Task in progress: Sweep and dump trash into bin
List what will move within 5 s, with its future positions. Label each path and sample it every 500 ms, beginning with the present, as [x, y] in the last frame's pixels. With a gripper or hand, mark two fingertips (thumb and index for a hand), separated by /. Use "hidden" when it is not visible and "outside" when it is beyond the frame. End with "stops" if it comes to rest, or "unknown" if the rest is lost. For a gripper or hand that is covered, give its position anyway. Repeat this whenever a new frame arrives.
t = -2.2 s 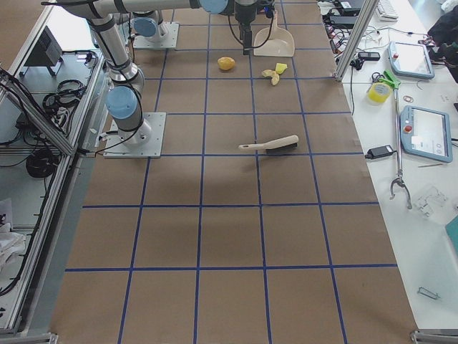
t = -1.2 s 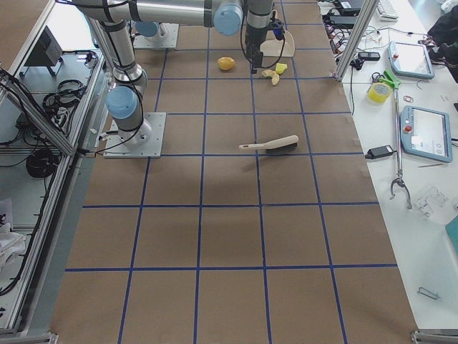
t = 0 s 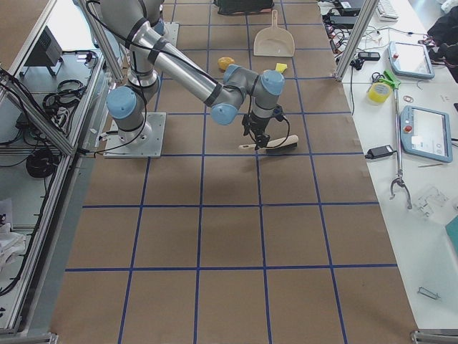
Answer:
beige hand brush: [274, 145] [274, 145] [272, 141] [271, 138] [272, 122] [271, 105] [266, 88] [265, 74] [267, 65] [268, 56] [268, 49]
curved bread piece: hidden [271, 76] [271, 76] [271, 76] [271, 76] [271, 76] [271, 76] [270, 72] [270, 63] [270, 53] [269, 43]
yellow sponge piece: [281, 68] [281, 68] [281, 68] [281, 68] [281, 68] [281, 68] [281, 68] [281, 66] [281, 60] [281, 52] [282, 44]
robot's left gripper: outside [261, 3]/[276, 3] [264, 11]/[279, 12] [269, 17]/[284, 18] [270, 22]/[284, 22] [271, 23]/[283, 23] [274, 22]/[280, 22] stops
robot's right gripper: [245, 136]/[256, 150] [243, 142]/[253, 154] [244, 146]/[250, 154] [246, 147]/[249, 151] [247, 130]/[249, 134] [245, 102]/[246, 105] [241, 80]/[240, 84] [241, 67]/[241, 70] [244, 59]/[243, 62] [245, 50]/[245, 54] [245, 41]/[245, 45]

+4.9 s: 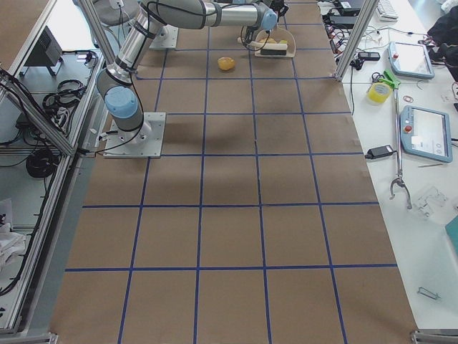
beige hand brush: [269, 48] [260, 53] [251, 58] [239, 63] [221, 68] [214, 69] [214, 69] [214, 69] [217, 66] [222, 61] [230, 56]
beige dustpan: [276, 41] [271, 39] [266, 37] [259, 36] [246, 36] [243, 38] [244, 39] [245, 39] stops
orange potato-like lump: [226, 64] [226, 64] [226, 64] [226, 64] [226, 64] [226, 64] [226, 64] [226, 64] [227, 62] [230, 57] [234, 51]
curved bread piece: [269, 43] [264, 41] [260, 38] [253, 37] [240, 37] [236, 38] [237, 40] [239, 41] stops
yellow sponge piece: [283, 44] [278, 42] [273, 41] [266, 40] [253, 41] [250, 42] [251, 43] [252, 44] stops
robot's left gripper: [273, 23]/[278, 23] [273, 22]/[278, 22] [271, 20]/[277, 20] [260, 16]/[265, 16] [246, 17]/[251, 17] [242, 18]/[247, 18] [242, 19]/[247, 19] [244, 19]/[249, 20] stops
robot's right gripper: [245, 42]/[245, 45] [246, 42]/[246, 45] [239, 50]/[239, 54] [214, 58]/[213, 61] [197, 62]/[196, 65] [190, 63]/[190, 66] [189, 63]/[188, 66] [191, 62]/[190, 65] [194, 60]/[193, 63] [200, 56]/[199, 58] [211, 48]/[210, 50]

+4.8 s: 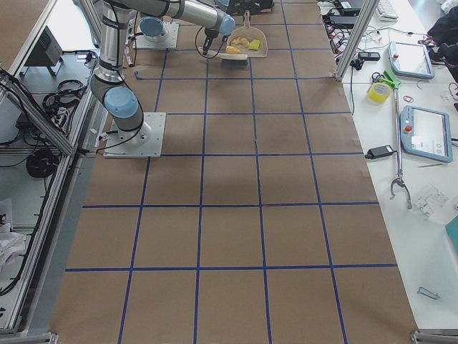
beige hand brush: [228, 57] [233, 56] [239, 55] [245, 54] [257, 84] [269, 114] [277, 132] [281, 142] [281, 143] stops
beige dustpan: [247, 40] [247, 40] [248, 40] [248, 40] [252, 29] [257, 18] [252, 7] [247, 1] hidden hidden hidden
orange potato-like lump: [233, 52] [236, 49] [239, 46] [242, 44] [248, 33] [254, 21] hidden hidden hidden hidden hidden
curved bread piece: [241, 42] [242, 42] [242, 42] [243, 42] [245, 31] [248, 21] hidden hidden hidden hidden hidden
yellow sponge piece: [254, 44] [255, 44] [255, 44] [256, 44] [261, 32] [267, 20] hidden hidden hidden hidden hidden
robot's left gripper: [245, 21]/[250, 21] [245, 21]/[251, 21] [245, 21]/[251, 21] [246, 22]/[251, 21] [250, 17]/[255, 17] [254, 5]/[260, 5] outside outside outside outside outside
robot's right gripper: [207, 51]/[205, 54] [216, 44]/[214, 47] [217, 44]/[216, 47] [221, 50]/[220, 53] [229, 70]/[229, 74] [239, 108]/[240, 112] [250, 135]/[250, 140] [253, 140]/[253, 145] stops

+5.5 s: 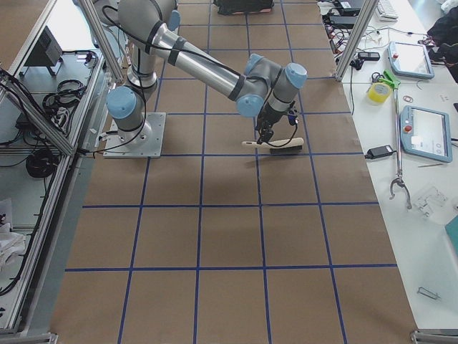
beige dustpan: hidden hidden hidden hidden hidden [266, 6] [270, 19] [274, 32] [275, 36] stops
robot's left gripper: outside outside outside outside outside outside [267, 2]/[272, 2] [272, 16]/[277, 16] [273, 21]/[278, 21] stops
robot's right gripper: [257, 132]/[258, 144] [259, 100]/[261, 115] [255, 58]/[256, 72] [244, 40]/[243, 53] [236, 39]/[235, 52] [238, 38]/[236, 52] [243, 35]/[243, 49] stops

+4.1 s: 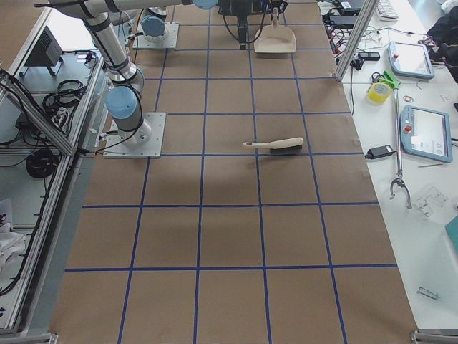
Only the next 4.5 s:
human hand: outside outside [438, 99]/[429, 102] [428, 98]/[421, 101] [415, 98]/[411, 100] outside outside outside outside outside
robot's left gripper: [273, 21]/[278, 21] [273, 23]/[278, 23] [274, 23]/[279, 23] [274, 23]/[279, 23] [272, 21]/[282, 21] [272, 11]/[283, 10] outside outside outside outside

